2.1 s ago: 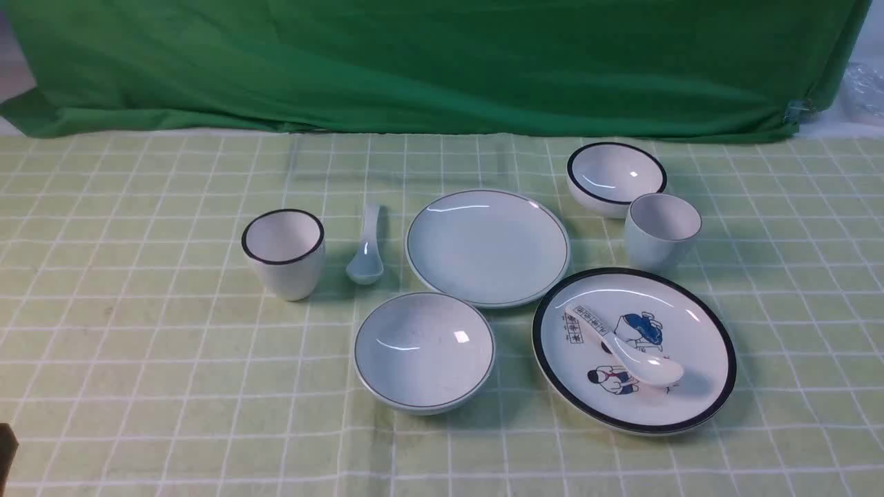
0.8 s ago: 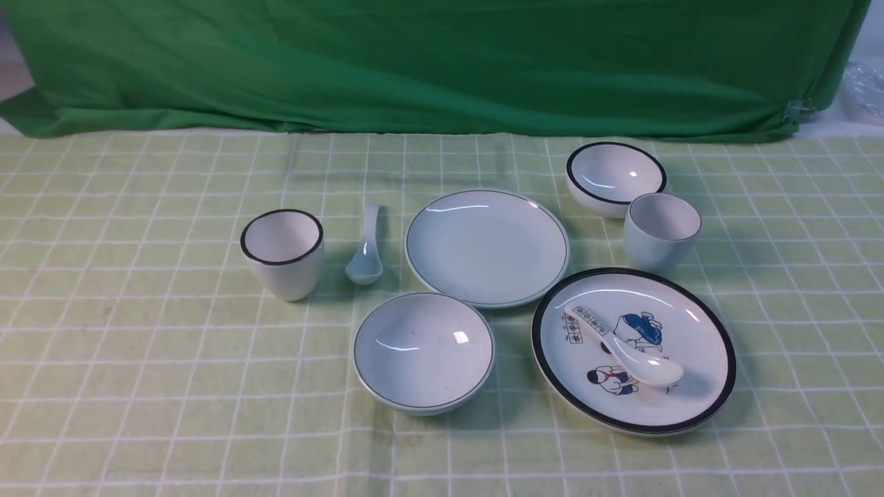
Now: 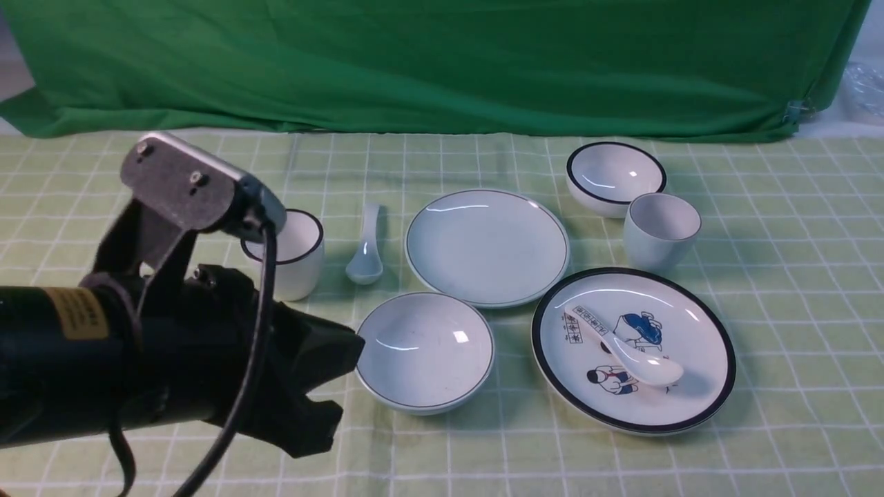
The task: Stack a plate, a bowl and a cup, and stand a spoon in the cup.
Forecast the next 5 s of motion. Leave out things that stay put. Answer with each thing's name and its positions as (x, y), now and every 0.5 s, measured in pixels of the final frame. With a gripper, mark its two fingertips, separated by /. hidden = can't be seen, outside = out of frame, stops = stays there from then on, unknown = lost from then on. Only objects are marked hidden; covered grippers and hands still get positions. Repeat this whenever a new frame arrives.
pale blue bowl: (424, 352) (424, 352) (424, 352) (430, 327) (436, 303) (453, 259) (480, 218) (487, 227) stops
robot's left gripper: (348, 345)/(350, 347) (327, 316)/(329, 318) (355, 309)/(357, 311) (453, 369)/(466, 388) (459, 390)/(469, 405) (515, 260)/(518, 264) (529, 250)/(531, 253) (517, 250)/(526, 264) (492, 142)/(530, 174) (364, 191)/(365, 191) (252, 232)/(252, 232)
robot's right gripper: outside outside (878, 409)/outside (871, 393)/(883, 386) (871, 394)/outside (871, 394)/(883, 387) (869, 400)/(882, 393) (869, 401)/(883, 394) (812, 303)/(847, 288) (633, 219)/(673, 208) (633, 249)/(643, 245)

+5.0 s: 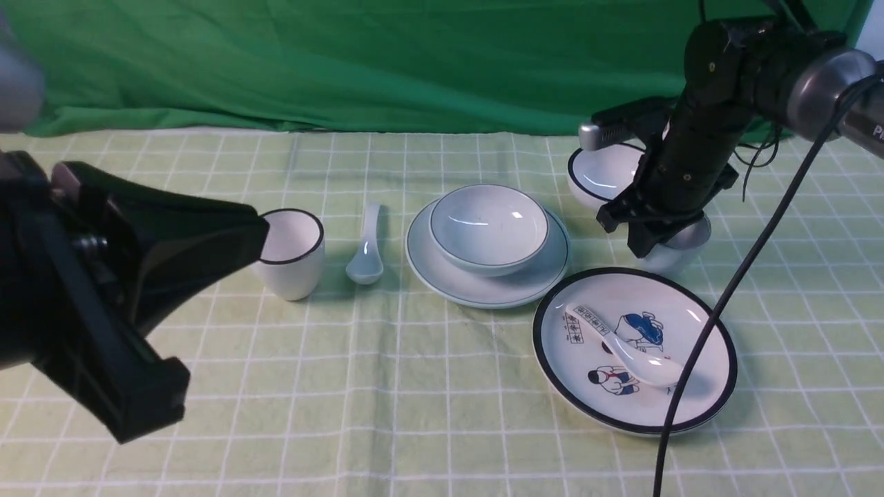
pale blue cup: (670, 236) (554, 145) (510, 211) (491, 221) stops
plain pale blue spoon: (366, 247) (366, 247) (366, 247) (366, 247) (366, 247) (366, 247) (366, 247) (366, 247) (397, 160) (470, 119) (518, 134)
robot's left gripper: (252, 232)/(252, 232) (245, 241)/(246, 241) (245, 237)/(245, 238) (243, 235)/(244, 235) (310, 205)/(310, 205) (361, 183)/(364, 184) (363, 194)/(397, 203) (367, 220)/(391, 225) (389, 123)/(400, 125) (533, 103)/(546, 109) (526, 88)/(538, 93)
robot's right gripper: (633, 249)/(643, 245) (527, 147)/(534, 144) (476, 233)/(482, 229) (459, 231)/(485, 215) (544, 133)/(558, 124) (784, 287)/(795, 280) outside (874, 318)/outside outside outside outside

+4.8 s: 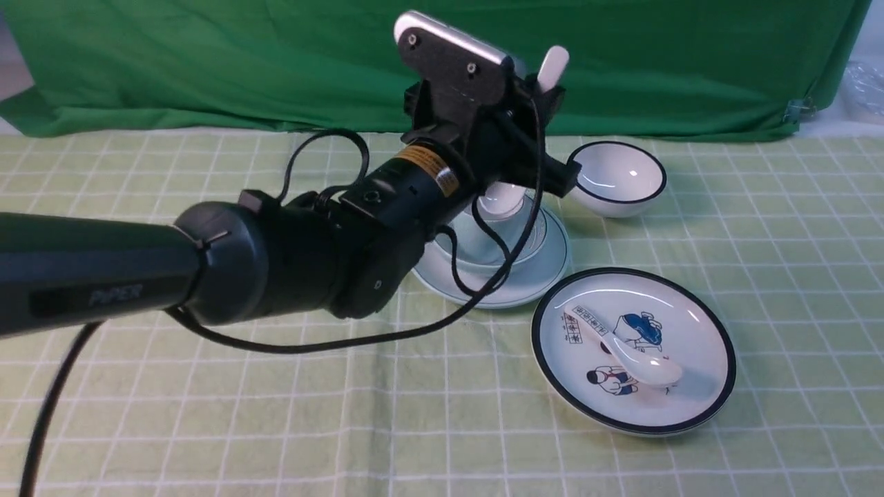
plain pale blue spoon: (521, 137) (514, 130) (504, 167) (505, 179) (506, 188) stops
robot's left gripper: (544, 89)/(556, 95) (534, 85)/(545, 90) (530, 123)/(540, 129) (513, 119)/(549, 138) (366, 124)/(368, 125) (167, 278)/(168, 279) (184, 317)/(185, 318) (185, 319)/(186, 320) (186, 321)/(187, 322) (186, 322)/(188, 323) outside

